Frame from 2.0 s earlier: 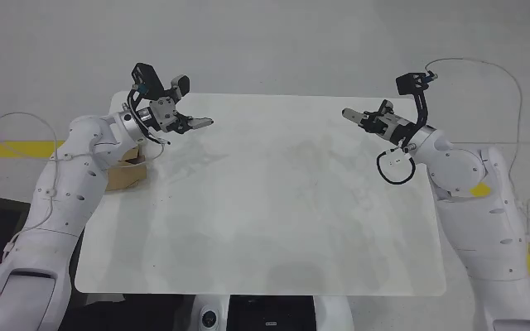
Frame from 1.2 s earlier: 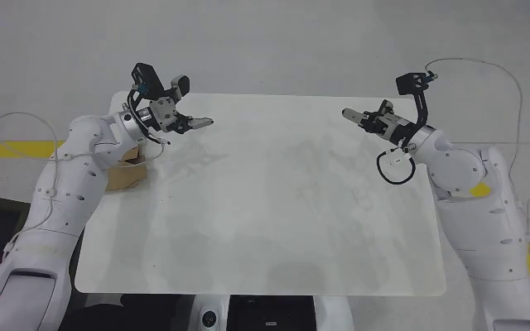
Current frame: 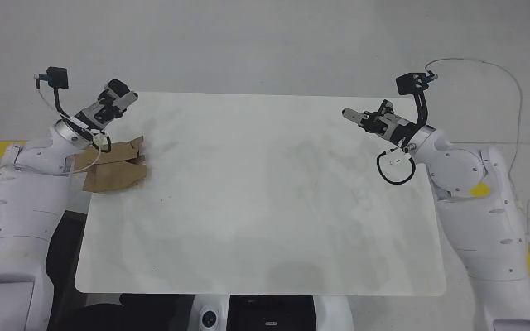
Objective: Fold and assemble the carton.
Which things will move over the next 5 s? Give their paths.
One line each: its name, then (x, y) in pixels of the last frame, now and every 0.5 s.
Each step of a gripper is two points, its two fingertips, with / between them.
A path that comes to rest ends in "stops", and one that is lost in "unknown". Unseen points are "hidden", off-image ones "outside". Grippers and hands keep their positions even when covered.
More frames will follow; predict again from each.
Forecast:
brown cardboard carton: (111, 165) (111, 165) (111, 165) (111, 165) (111, 165) (111, 165) (111, 165) (111, 165) (112, 165) (111, 160) (102, 136)
robot's left gripper: (125, 86)/(135, 95) (87, 91)/(81, 87) (69, 99)/(59, 90) (69, 99)/(59, 90) (55, 120)/(29, 105) (29, 143)/outside (32, 168)/(21, 152) (60, 178)/(60, 163) (76, 167)/(78, 152) (78, 153)/(78, 152) (59, 127)/(59, 127)

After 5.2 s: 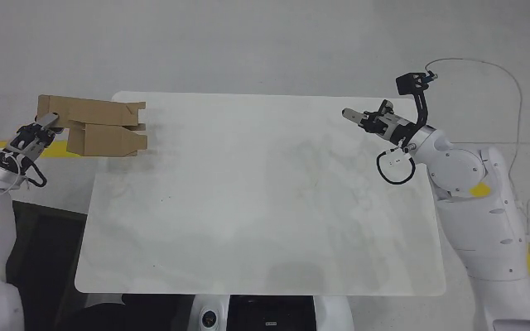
brown cardboard carton: (97, 125) (123, 96) (185, 92) (242, 118) (262, 175) (263, 203) (261, 213) (262, 216) (261, 210) (259, 190) (258, 171)
robot's left gripper: (57, 113)/(56, 113) (83, 77)/(83, 77) (150, 69)/(150, 68) (212, 90)/(212, 90) (246, 140)/(246, 140) (257, 167)/(257, 167) (256, 172)/(256, 172) (258, 174)/(258, 174) (257, 169)/(257, 169) (257, 165)/(257, 165) (229, 123)/(218, 118)
robot's right gripper: (341, 113)/(374, 107) (341, 113)/(374, 107) (341, 113)/(374, 107) (341, 113)/(374, 107) (341, 113)/(374, 107) (325, 140)/(339, 133) (300, 166)/(300, 158) (279, 177)/(278, 167) (264, 185)/(264, 180) (263, 182)/(263, 181) (272, 154)/(272, 154)

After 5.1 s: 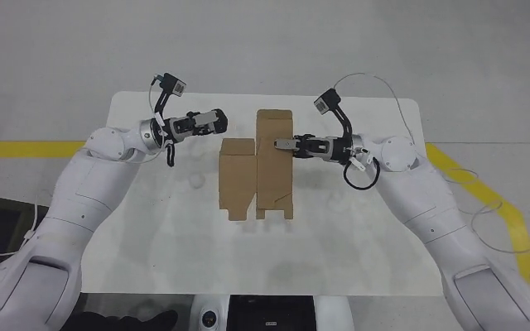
brown cardboard carton: (258, 167) (272, 135) (279, 136) (270, 145) (261, 155) (257, 181) (258, 201) (259, 206) (258, 205) (264, 187) (266, 156)
robot's left gripper: (227, 120)/(216, 115) (233, 136)/(224, 132) (245, 145)/(239, 142) (243, 141)/(243, 141) (229, 153)/(228, 153) (223, 177)/(223, 177) (227, 195)/(227, 195) (229, 197)/(229, 197) (228, 196)/(228, 196) (218, 171)/(213, 171) (212, 144)/(200, 142)
robot's right gripper: (274, 144)/(274, 144) (294, 117)/(294, 117) (300, 118)/(300, 118) (296, 123)/(296, 123) (309, 146)/(304, 146) (306, 173)/(305, 168) (297, 189)/(295, 182) (293, 200)/(290, 192) (283, 202)/(283, 202) (289, 188)/(289, 188) (292, 163)/(292, 163)

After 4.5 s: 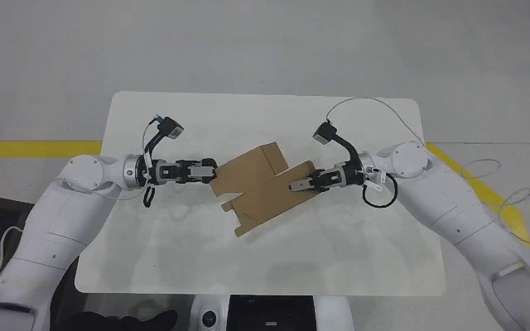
brown cardboard carton: (264, 187) (266, 156) (269, 148) (272, 148) (269, 151) (264, 153) (259, 155) (258, 156) (258, 156) (259, 156) (258, 164)
robot's left gripper: (218, 171)/(213, 171) (212, 144)/(200, 142) (222, 145)/(212, 146) (228, 145)/(218, 144) (228, 140)/(218, 139) (228, 138)/(211, 133) (231, 138)/(217, 133) (233, 141)/(226, 137) (233, 143)/(232, 141) (232, 143)/(232, 143) (233, 153)/(233, 153)
robot's right gripper: (289, 188)/(289, 188) (292, 163)/(292, 163) (291, 154)/(291, 154) (294, 157)/(294, 158) (289, 161)/(289, 161) (288, 162)/(288, 162) (281, 163)/(281, 163) (280, 164)/(280, 164) (280, 164)/(280, 164) (286, 160)/(290, 161) (300, 160)/(297, 147)

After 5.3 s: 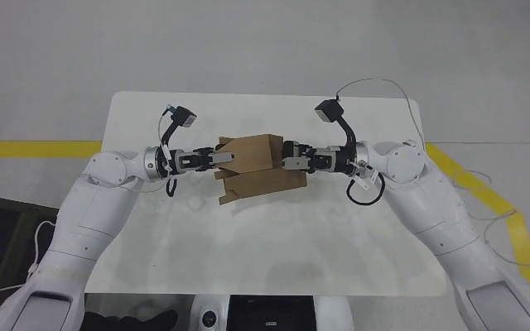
robot's left gripper: (235, 156)/(235, 156) (237, 161)/(237, 161) (235, 159)/(235, 159) (234, 159)/(234, 159) (237, 163)/(237, 163) (240, 164)/(239, 165) (233, 160)/(217, 157) (236, 159)/(209, 148) (245, 164)/(222, 154) (246, 165)/(224, 157) (222, 150)/(194, 143)
robot's right gripper: (285, 165)/(278, 153) (281, 163)/(270, 153) (276, 162)/(264, 158) (270, 166)/(263, 164) (265, 166)/(263, 165) (262, 167)/(262, 167) (264, 165)/(264, 165) (261, 165)/(261, 165) (256, 165)/(256, 165) (256, 164)/(256, 164) (262, 162)/(262, 162)

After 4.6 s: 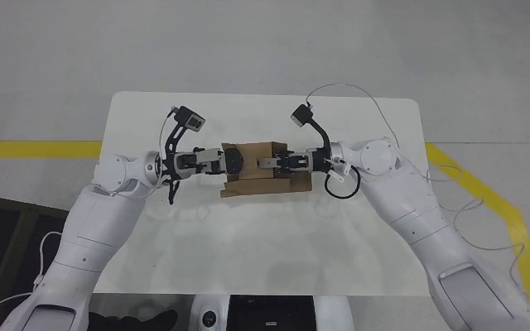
brown cardboard carton: (261, 169) (262, 167) (263, 166) (261, 170) (252, 182) (247, 189) (253, 174) (260, 154) (262, 143) (260, 138) (258, 133)
robot's left gripper: (242, 161)/(218, 153) (220, 148)/(193, 140) (220, 149)/(197, 141) (225, 157)/(203, 150) (226, 152)/(204, 145) (229, 154)/(205, 147) (224, 147)/(202, 140) (228, 152)/(205, 148) (224, 143)/(198, 137) (228, 150)/(204, 144) (232, 154)/(206, 147)
robot's right gripper: (257, 164)/(257, 164) (261, 163)/(261, 163) (258, 163)/(258, 163) (257, 165)/(257, 165) (246, 179)/(246, 179) (240, 183)/(240, 183) (247, 167)/(247, 167) (259, 143)/(259, 143) (254, 150)/(254, 149) (258, 132)/(258, 132) (253, 125)/(253, 125)

